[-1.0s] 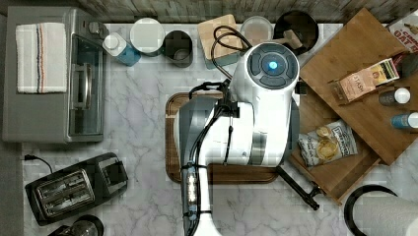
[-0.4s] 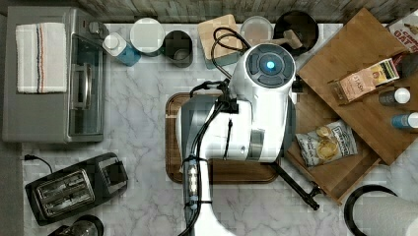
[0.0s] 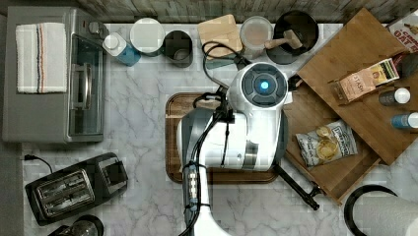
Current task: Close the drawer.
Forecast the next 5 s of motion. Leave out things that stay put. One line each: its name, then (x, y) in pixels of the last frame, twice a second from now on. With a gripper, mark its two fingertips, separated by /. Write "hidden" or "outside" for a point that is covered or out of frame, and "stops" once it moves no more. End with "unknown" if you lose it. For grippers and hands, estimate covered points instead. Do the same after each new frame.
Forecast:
wooden drawer with black handle: (317, 141) (317, 141) (317, 141) (317, 141) (317, 141) (317, 141) (320, 139) (324, 135) (325, 133) (344, 115) (359, 100)
bag of potato chips: (327, 143) (327, 143) (327, 143) (327, 143) (327, 143) (327, 143) (329, 142) (333, 138) (334, 137) (348, 124) hidden
gripper: (241, 109)/(236, 106) (232, 126)/(226, 125) (231, 147)/(226, 148) (235, 160)/(230, 162) (254, 166)/(249, 168) (273, 191)/(268, 193) (284, 180)/(280, 184) (290, 171)/(286, 175) (292, 169)/(288, 173) (311, 151)/(307, 155) (327, 133)/(323, 137)

